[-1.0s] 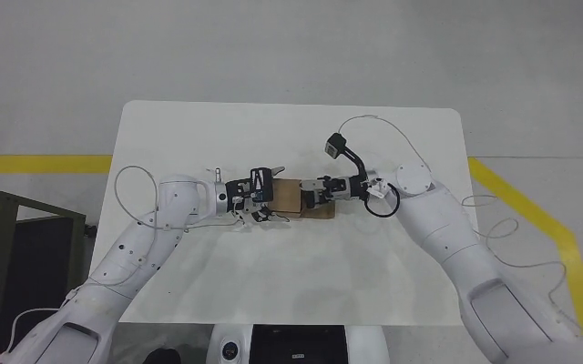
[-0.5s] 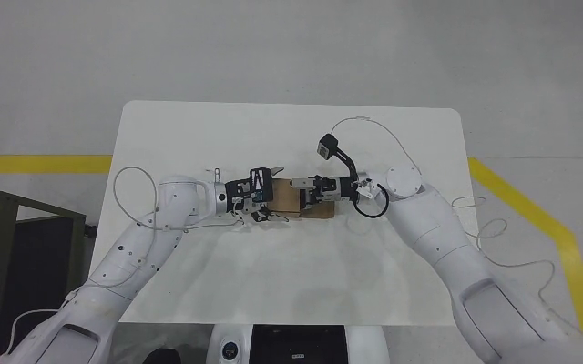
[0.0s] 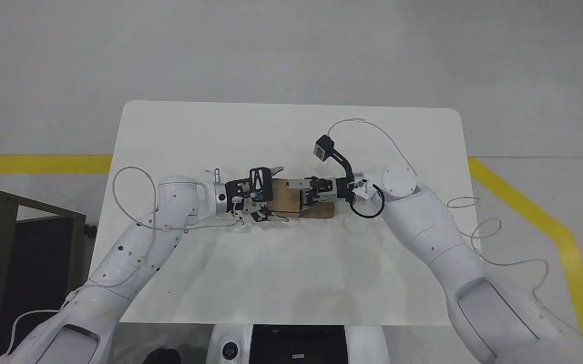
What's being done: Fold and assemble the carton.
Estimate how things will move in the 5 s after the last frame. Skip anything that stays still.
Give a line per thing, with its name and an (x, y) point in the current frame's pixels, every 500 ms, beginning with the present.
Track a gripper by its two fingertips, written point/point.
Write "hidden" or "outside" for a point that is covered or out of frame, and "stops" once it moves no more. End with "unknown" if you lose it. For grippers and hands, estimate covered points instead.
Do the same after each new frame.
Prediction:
robot's right gripper: (289, 184)/(289, 199) (295, 179)/(295, 195) (326, 168)/(328, 182) (333, 184)/(336, 197) (324, 190)/(328, 205) (328, 182)/(321, 198) (317, 192)/(319, 203) (317, 180)/(311, 196) (309, 184)/(304, 200) (301, 192)/(301, 201) (302, 197)/(303, 202)

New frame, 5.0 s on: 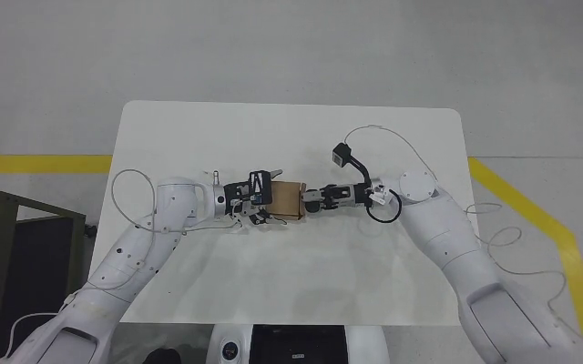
robot's left gripper: (280, 169)/(285, 225) (280, 169)/(285, 225) (280, 169)/(285, 225) (280, 169)/(285, 225) (279, 169)/(284, 225) (279, 169)/(284, 225) (279, 169)/(285, 225) (280, 169)/(285, 225) (273, 170)/(278, 226) (250, 152)/(262, 212) (205, 103)/(235, 152)
robot's right gripper: (302, 197)/(303, 202) (303, 199)/(305, 202) (302, 200)/(304, 202) (297, 200)/(299, 202) (298, 196)/(301, 199) (307, 198)/(307, 198) (301, 204)/(301, 204) (297, 204)/(297, 204) (305, 193)/(307, 196) (332, 168)/(332, 164) (376, 132)/(379, 117)

